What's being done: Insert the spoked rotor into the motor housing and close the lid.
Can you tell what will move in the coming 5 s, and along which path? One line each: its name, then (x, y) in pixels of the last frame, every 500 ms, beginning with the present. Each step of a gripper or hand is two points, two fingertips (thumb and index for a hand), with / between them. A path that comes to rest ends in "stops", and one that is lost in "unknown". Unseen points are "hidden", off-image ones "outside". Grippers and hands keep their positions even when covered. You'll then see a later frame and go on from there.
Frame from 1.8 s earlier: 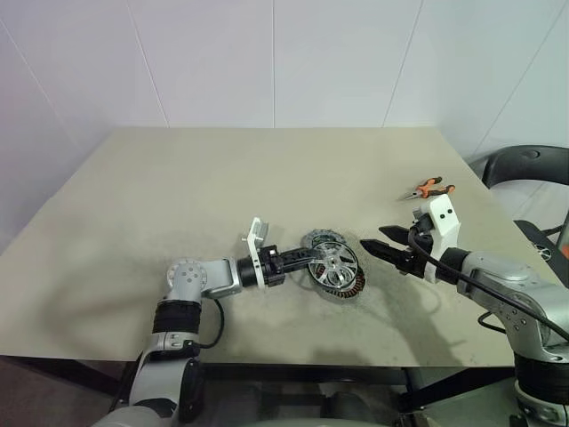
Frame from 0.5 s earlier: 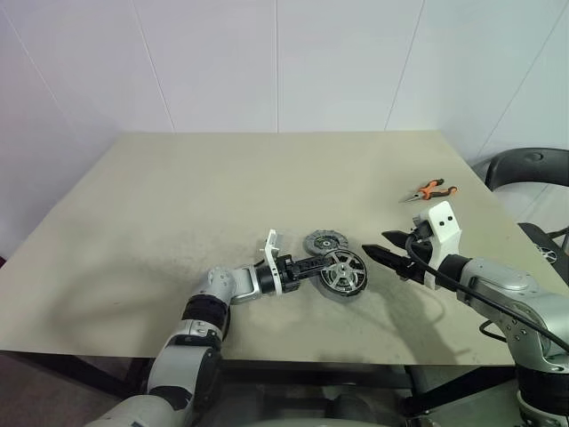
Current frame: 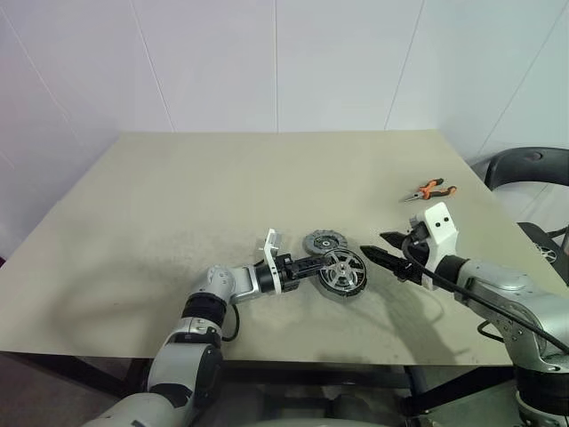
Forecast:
spoked metal rotor: (342, 270) (339, 267) (317, 272) (331, 289) (336, 291) (337, 291) (337, 291) (336, 287) (333, 281) (330, 285) (330, 287)
round motor housing with copper coils: (342, 278) (339, 276) (323, 286) (326, 291) stops
grey round motor lid: (325, 243) (330, 243) (337, 251) (354, 258) (355, 259) (355, 260) (355, 260) (354, 260) (353, 260) (353, 260) (349, 258)
left gripper: (333, 259)/(330, 264) (333, 257)/(329, 263) (303, 249)/(300, 253) (276, 236)/(272, 240) (261, 237)/(257, 241) (260, 245)/(257, 249) (257, 259)/(254, 262) (256, 262)/(253, 265) (258, 262)/(255, 266) (260, 261)/(257, 264) (263, 262)/(260, 265)
right gripper: (360, 247)/(380, 234) (358, 248)/(378, 235) (357, 249)/(377, 236) (361, 270)/(372, 257) (364, 293)/(367, 282) (355, 287)/(357, 276) (348, 294)/(352, 282) (345, 291)/(348, 281) (341, 282)/(343, 276) (340, 286)/(341, 279) (340, 286)/(341, 280)

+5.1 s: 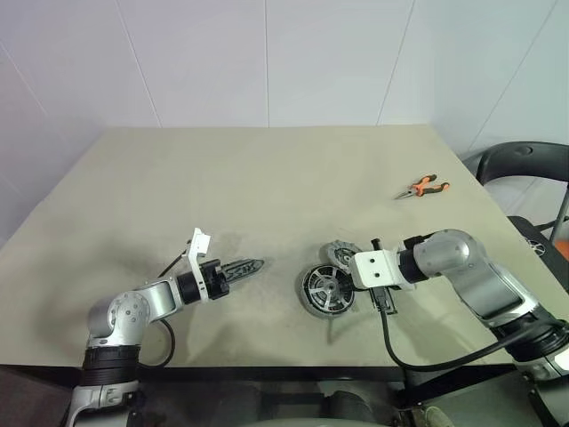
spoked metal rotor: (329, 289) (326, 288) (325, 290) (323, 289) (322, 289) (321, 289) (321, 288) (321, 283) (318, 271) (313, 264) (312, 257)
round motor housing with copper coils: (326, 292) (324, 291) (324, 292) (322, 291) (321, 291) (320, 290) (320, 290) (320, 285) (317, 273) (312, 265) (311, 259)
grey round motor lid: (347, 256) (342, 256) (341, 255) (338, 255) (336, 255) (335, 254) (335, 254) (343, 257) (352, 259) (349, 254) (351, 254)
left gripper: (264, 261)/(261, 264) (269, 263)/(265, 266) (268, 261)/(265, 264) (255, 262)/(262, 270) (252, 261)/(258, 278) (255, 261)/(260, 282) (257, 264)/(263, 283) (257, 268)/(263, 287) (256, 273)/(262, 291) (256, 274)/(264, 292) (259, 276)/(267, 293)
right gripper: (340, 288)/(340, 282) (336, 280)/(330, 263) (339, 252)/(337, 230) (362, 279)/(356, 256) (364, 301)/(349, 265) (354, 300)/(342, 271) (347, 299)/(336, 280) (342, 300)/(331, 287) (336, 290)/(328, 285) (330, 282)/(322, 276) (327, 279)/(319, 267)

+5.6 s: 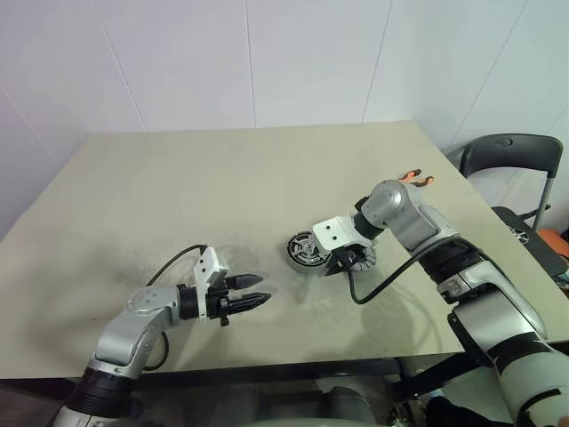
spoked metal rotor: (310, 250) (310, 250) (312, 251) (314, 251) (321, 254) (325, 255) (325, 255) (320, 255) (316, 254) (313, 254) (310, 254)
round motor housing with copper coils: (309, 253) (309, 253) (312, 253) (314, 254) (321, 257) (325, 258) (325, 258) (320, 258) (316, 257) (313, 257) (310, 257)
grey round motor lid: (355, 254) (355, 253) (358, 253) (360, 254) (339, 238) (317, 224) (317, 224) (313, 224) (308, 223) stops
left gripper: (263, 278)/(271, 295) (257, 261)/(265, 275) (241, 235)/(251, 247) (237, 226)/(247, 236) (238, 226)/(248, 236) (236, 229)/(246, 238) (242, 232)/(252, 241) (241, 239)/(252, 248) (240, 246)/(252, 255) stops
right gripper: (325, 275)/(315, 255) (328, 227)/(331, 207) (360, 215)/(378, 205) (374, 226)/(395, 221) (368, 224)/(389, 218) (366, 224)/(386, 217) (333, 254)/(330, 225) (341, 266)/(331, 242) (349, 279)/(332, 260) (340, 277)/(325, 265) (333, 271)/(323, 264)
human hand (white sleeve) on the left: outside outside (388, 189)/(382, 189) (351, 236)/(330, 215) (341, 255)/(302, 253) (347, 197)/(323, 197) outside outside outside outside outside
human hand on the right: outside outside (475, 399)/(480, 384) (469, 412)/(481, 397) (468, 422)/(487, 408) (470, 424)/(493, 415) (514, 423)/(529, 400) outside outside outside outside

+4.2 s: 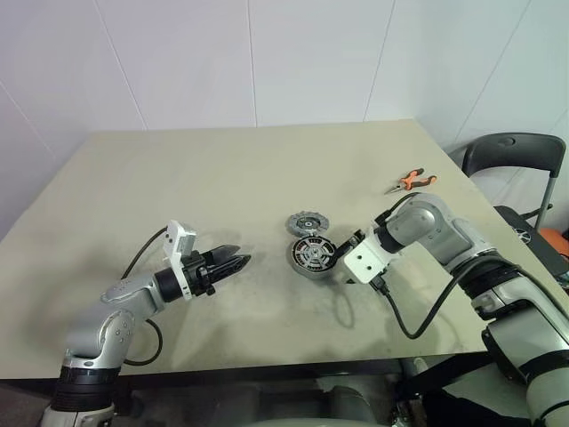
spoked metal rotor: (315, 254) (312, 254) (315, 255) (327, 257) (340, 260) (324, 261) (308, 253) (309, 253) (308, 253) (315, 252) (317, 255)
round motor housing with copper coils: (315, 257) (312, 257) (315, 258) (327, 261) (339, 264) (324, 264) (308, 255) (309, 255) (308, 255) (314, 254) (316, 257)
grey round motor lid: (308, 223) (305, 224) (311, 226) (327, 231) (344, 237) (346, 242) (341, 241) (342, 240) (339, 239) (344, 240) (353, 249)
right gripper: (346, 282)/(326, 265) (337, 274)/(324, 264) (336, 273)/(327, 265) (344, 276)/(338, 268) (353, 279)/(349, 271) (334, 281)/(330, 272) (312, 272)/(309, 261) (324, 266)/(315, 251) (329, 274)/(319, 254) (329, 273)/(324, 264) (328, 275)/(323, 267)

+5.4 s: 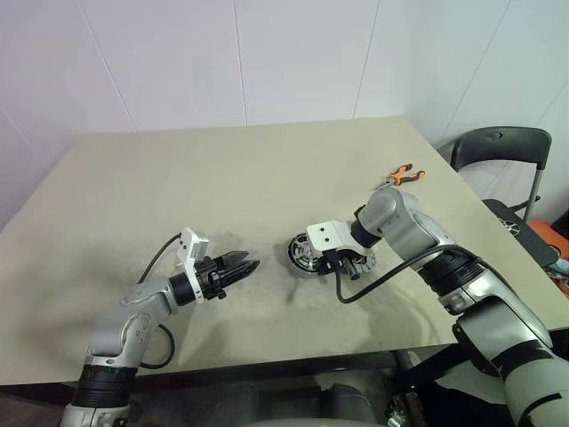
right gripper: (319, 274)/(315, 266) (313, 277)/(308, 262) (293, 254)/(293, 248) (309, 252)/(310, 247) (308, 236)/(311, 232) (304, 249)/(305, 244) (317, 241)/(321, 238) (375, 276)/(380, 275) (367, 264)/(370, 269) (371, 261)/(373, 267) (359, 257)/(361, 263)

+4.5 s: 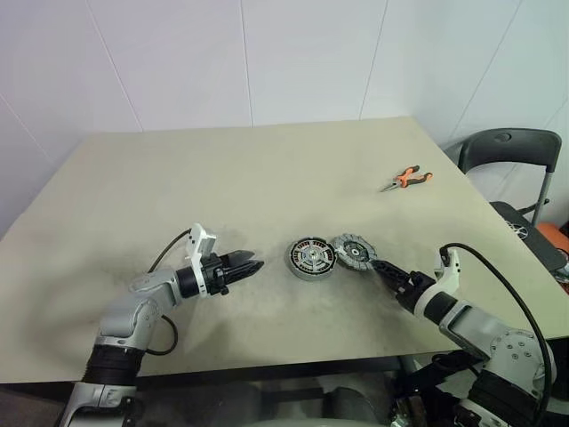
spoked metal rotor: (312, 256) (314, 256) (316, 256) (317, 256) (320, 254) (315, 259) (314, 260) (314, 260) (323, 259) (338, 254) (341, 253)
round motor housing with copper coils: (312, 259) (314, 259) (315, 259) (317, 259) (319, 257) (315, 261) (314, 262) (314, 262) (323, 261) (338, 256) (341, 255)
grey round motor lid: (355, 252) (358, 251) (360, 250) (362, 251) (360, 235) (346, 230) (323, 244) (316, 254) (322, 264) (332, 283) (334, 279)
left gripper: (254, 253)/(264, 262) (257, 253)/(267, 262) (259, 253)/(270, 262) (265, 251)/(276, 260) (267, 247)/(279, 257) (265, 251)/(276, 260) (263, 255)/(273, 264) (259, 259)/(269, 267) stops
right gripper: (371, 261)/(373, 267) (359, 257)/(361, 263) (346, 254)/(349, 260) (356, 248)/(357, 254) (355, 243)/(358, 247) (344, 243)/(348, 241) (331, 249)/(334, 243) (328, 266)/(333, 234) (331, 284)/(339, 233) (337, 306)/(341, 258) (334, 293)/(337, 261)

